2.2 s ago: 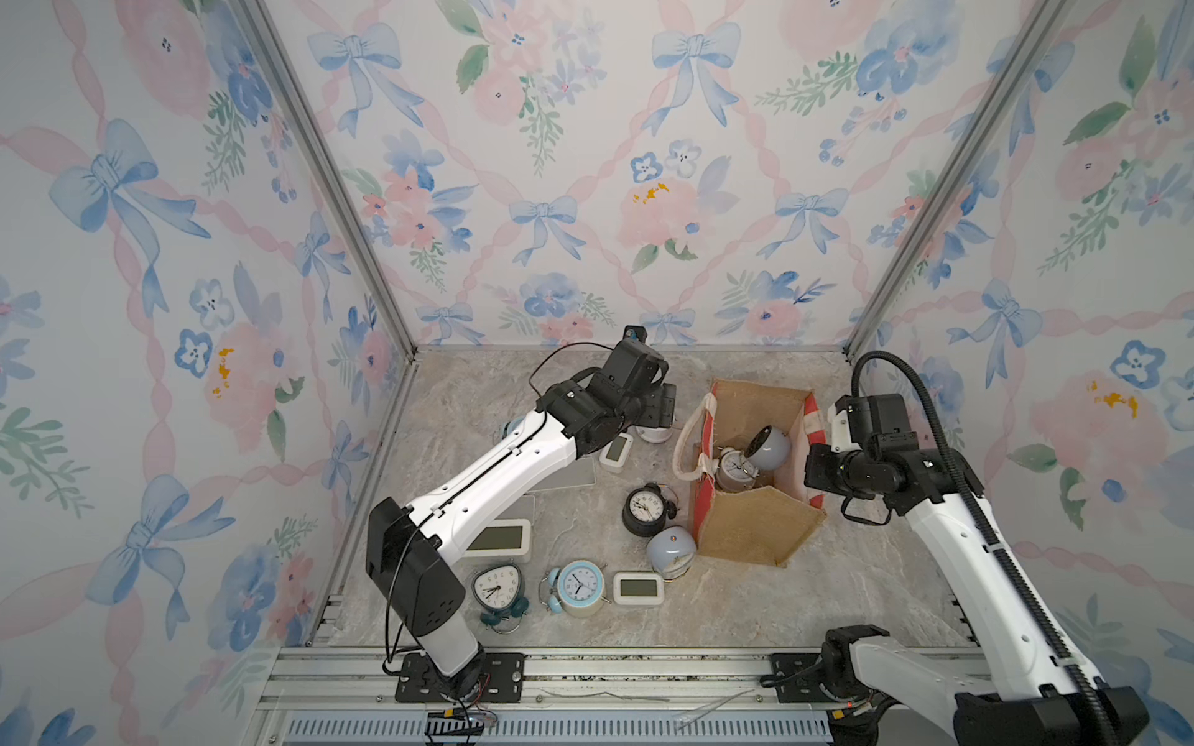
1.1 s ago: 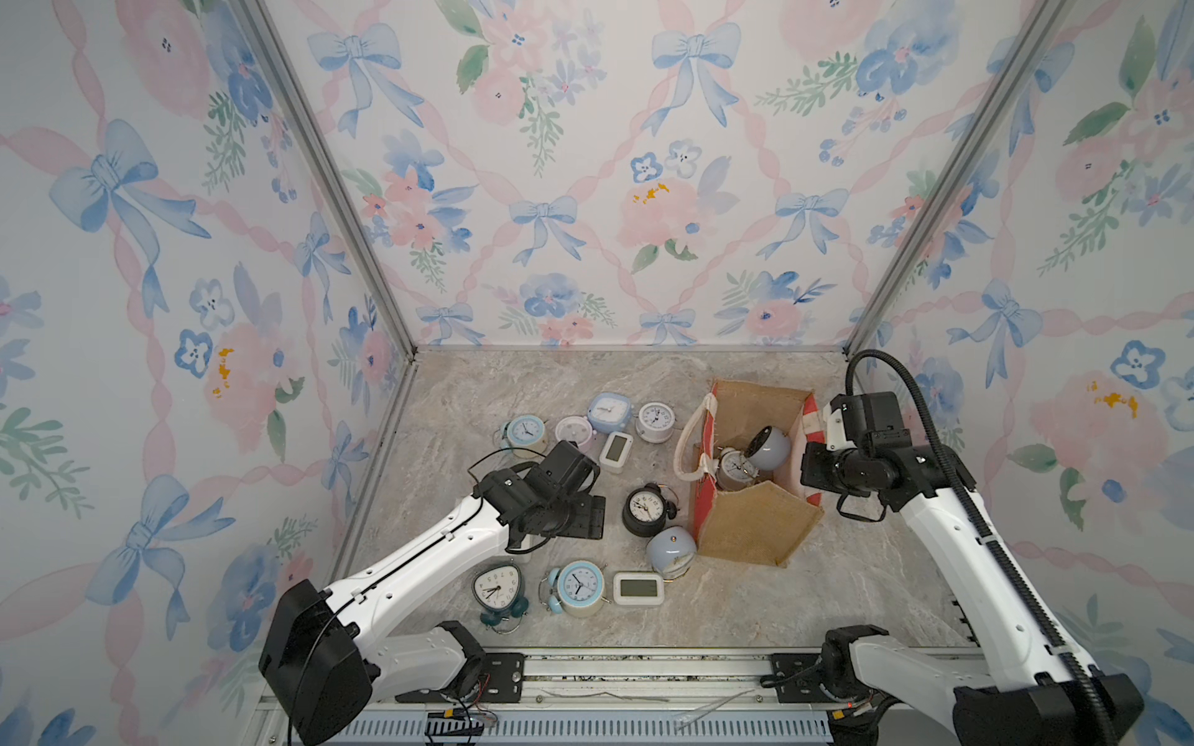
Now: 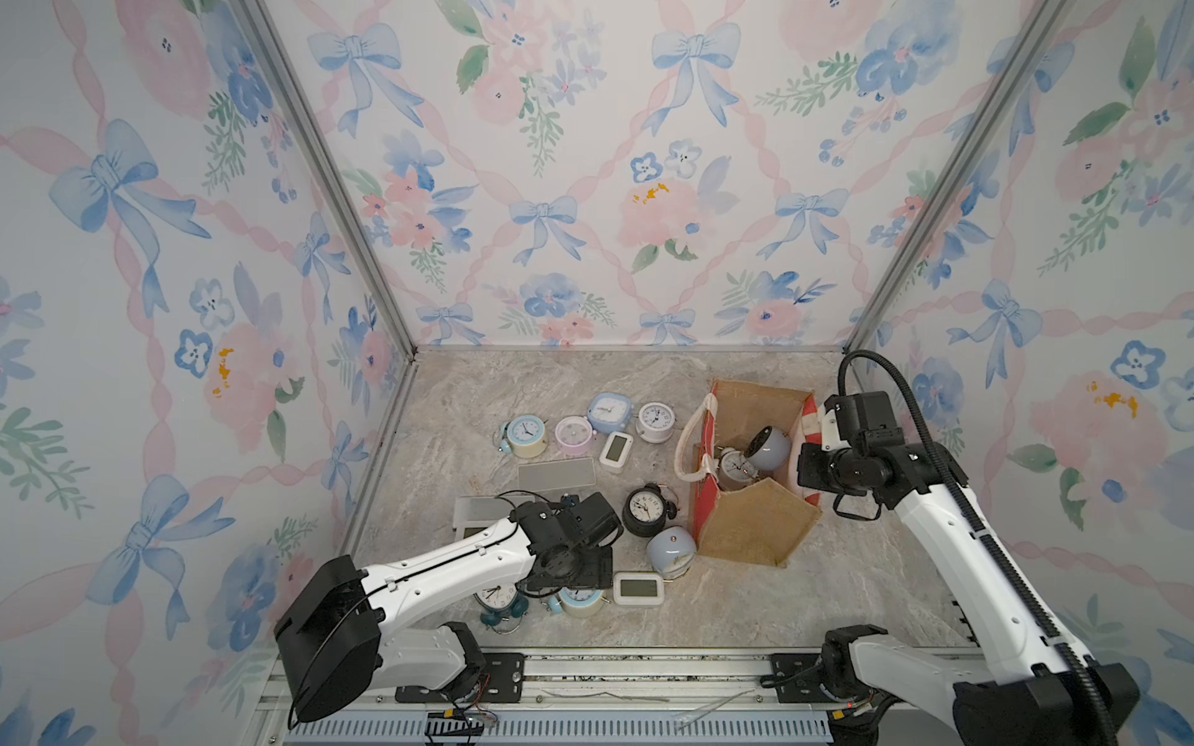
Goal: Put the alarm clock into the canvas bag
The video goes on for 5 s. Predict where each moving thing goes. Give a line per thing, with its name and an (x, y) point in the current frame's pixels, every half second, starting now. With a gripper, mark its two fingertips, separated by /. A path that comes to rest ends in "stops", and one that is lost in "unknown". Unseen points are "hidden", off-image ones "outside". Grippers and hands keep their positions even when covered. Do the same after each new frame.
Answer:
robot's left gripper: (552, 580)/(603, 578) (553, 586)/(604, 583) (555, 590)/(605, 589) (556, 591)/(603, 590) (561, 585)/(604, 585) (566, 533)/(609, 531) (594, 463)/(637, 466) (660, 418)/(704, 430) (728, 412)/(772, 429) (739, 446)/(779, 465) (729, 480)/(766, 502)

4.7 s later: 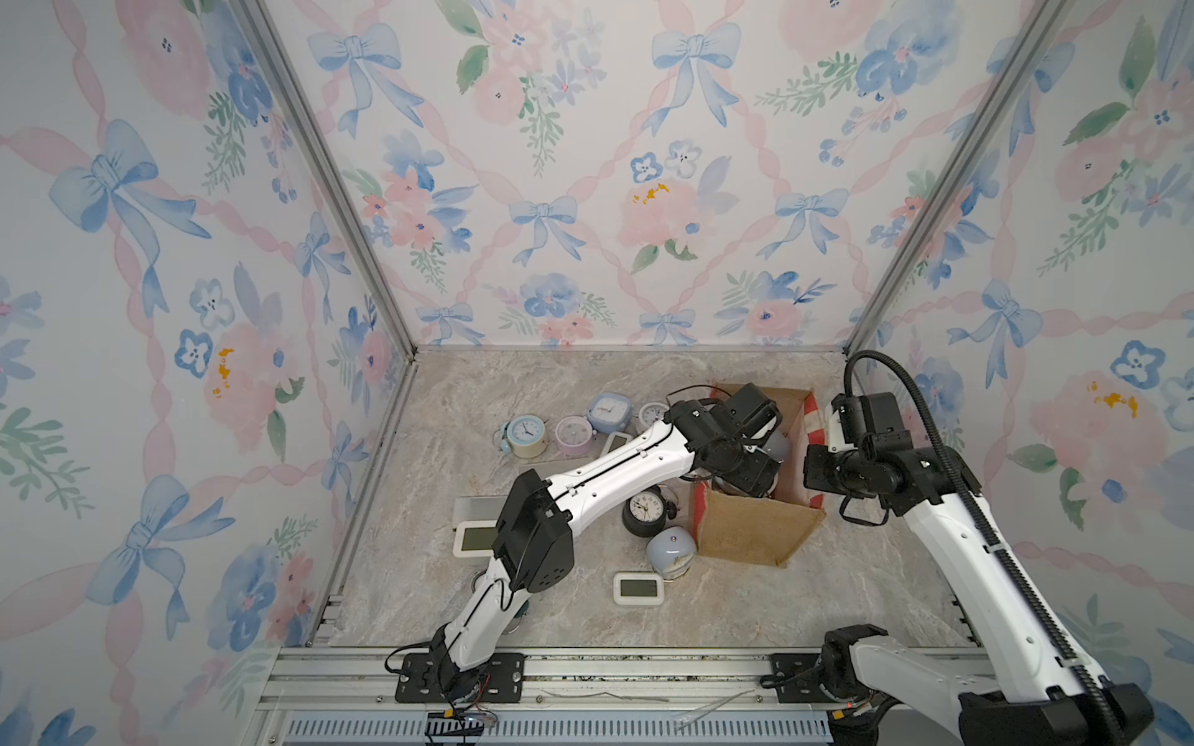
robot's left gripper: (732, 467)/(770, 487) (734, 487)/(769, 511) (725, 508)/(757, 533) (724, 502)/(761, 531) (732, 484)/(771, 514) (727, 444)/(768, 472) (685, 408)/(730, 432) (598, 426)/(644, 441) (526, 492)/(577, 495) (481, 562)/(532, 544) (469, 599)/(517, 569)

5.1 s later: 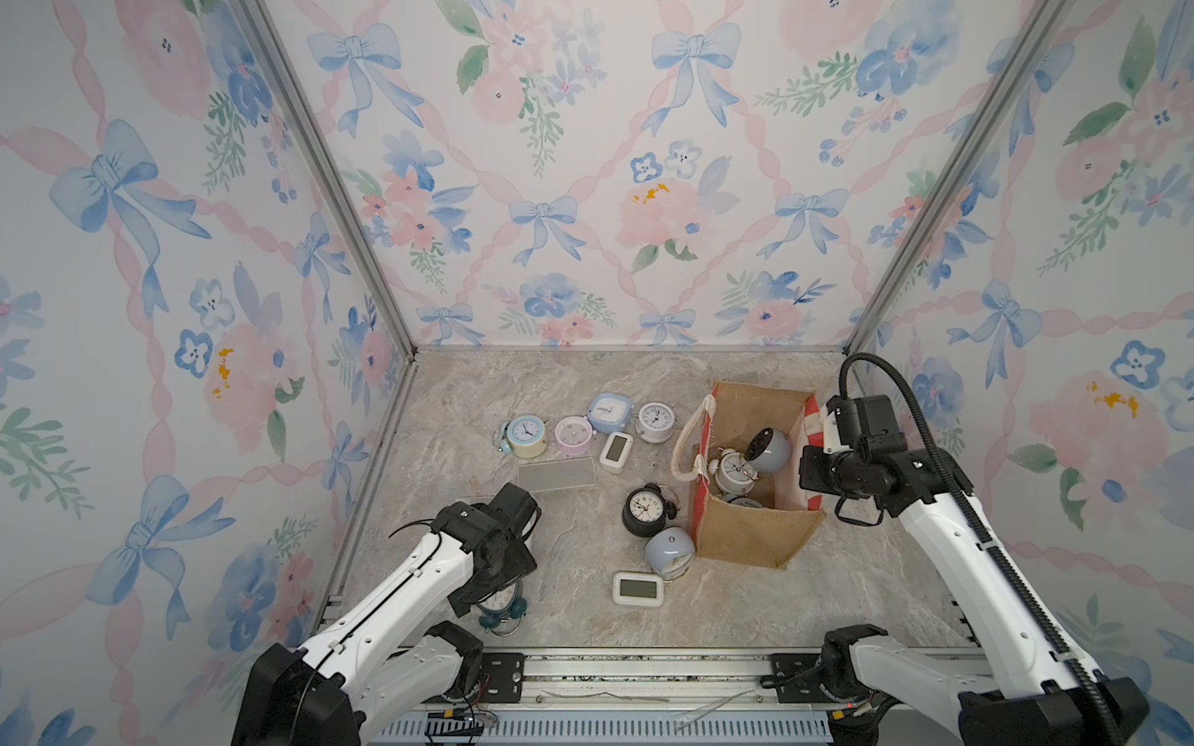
dark teal twin-bell alarm clock: (498, 593) (498, 593) (498, 593) (500, 592) (504, 585) (520, 550) (549, 490) (625, 433) (726, 410) (747, 437) (759, 453)
robot's left gripper: (469, 603)/(517, 572) (477, 609)/(524, 578) (476, 612)/(523, 582) (475, 607)/(516, 579) (481, 601)/(520, 573) (498, 555)/(539, 532) (533, 486)/(575, 476) (611, 419)/(655, 423) (714, 393)/(760, 404) (740, 423)/(784, 433) (748, 466)/(790, 477)

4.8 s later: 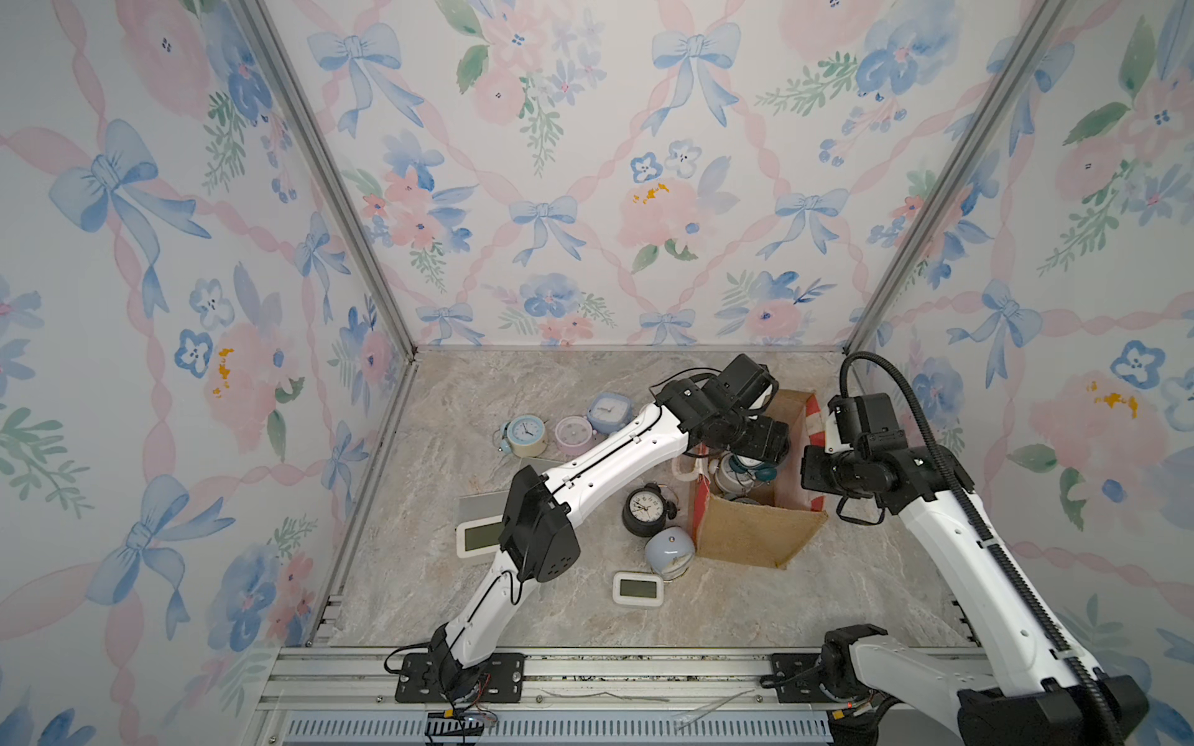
dark teal twin-bell alarm clock: (759, 453) hidden hidden hidden hidden hidden (763, 494) stops
robot's left gripper: (744, 442)/(787, 452) (743, 493)/(785, 505) (742, 505)/(782, 518) (743, 504)/(783, 518) (739, 500)/(780, 514) (740, 486)/(784, 501) (741, 458)/(786, 473) (727, 421)/(775, 435) (657, 400)/(705, 410) (539, 440)/(588, 439) (516, 495)/(564, 491)

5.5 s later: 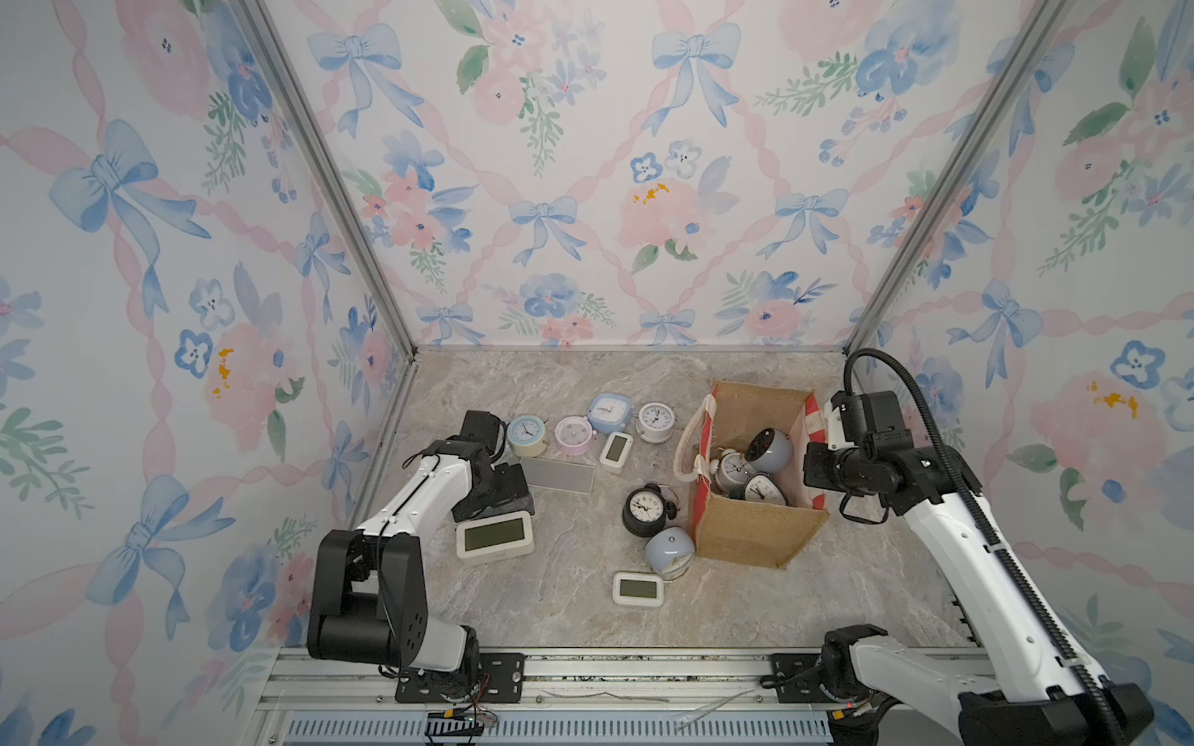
large white digital clock: (494, 537) (506, 554) (518, 572) (528, 586) (527, 588) (525, 589) (520, 589) stops
robot's left gripper: (475, 512)/(520, 494) (486, 529)/(530, 511) (512, 546)/(556, 531) (514, 572)/(561, 555) (520, 554)/(568, 539) (551, 573)/(602, 572) (566, 589)/(616, 590) (540, 573)/(590, 570) (527, 556)/(578, 545) (478, 580)/(526, 553) (490, 602)/(533, 580)

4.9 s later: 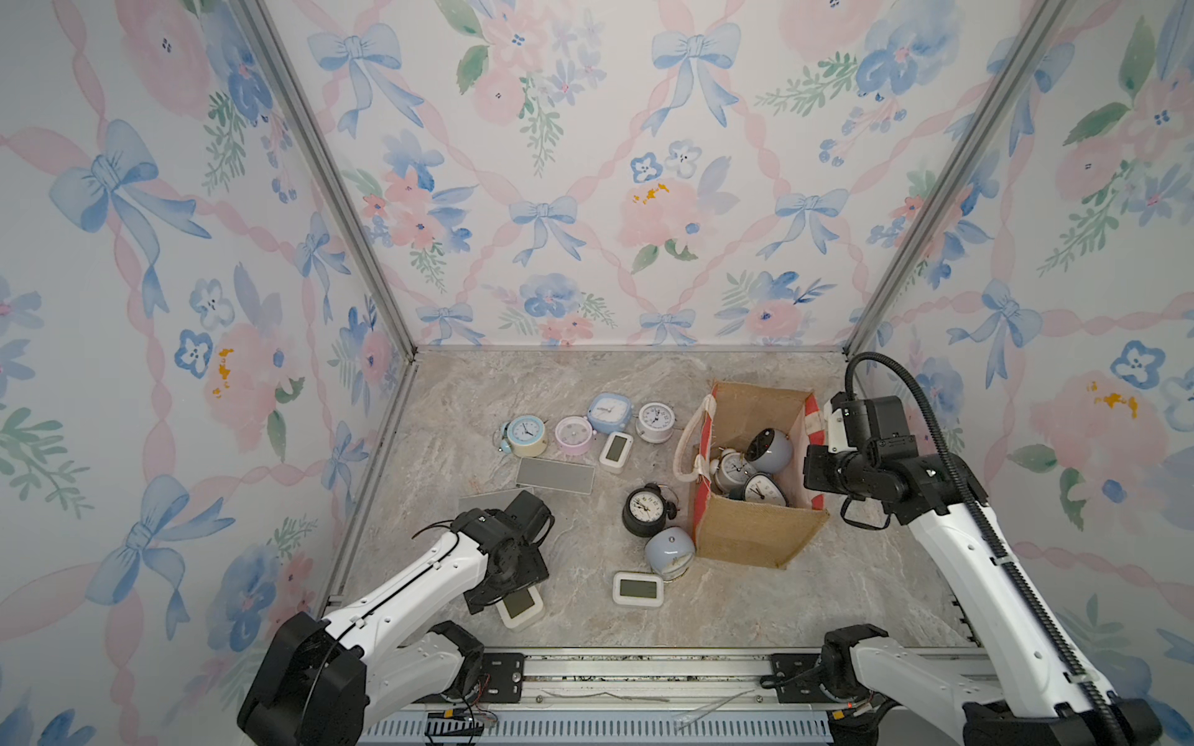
large white digital clock: (513, 589) (517, 586) (544, 516) (606, 448) (700, 422) (735, 421) (732, 435) (728, 449) hidden hidden (724, 470)
robot's left gripper: (485, 601)/(531, 578) (501, 594)/(535, 578) (527, 511)/(561, 500) (598, 443)/(634, 442) (703, 409)/(739, 414) (742, 401)/(779, 407) (734, 432)/(768, 438) (712, 439)/(746, 445) (708, 461)/(739, 467) (708, 462)/(748, 470) (718, 438)/(761, 446)

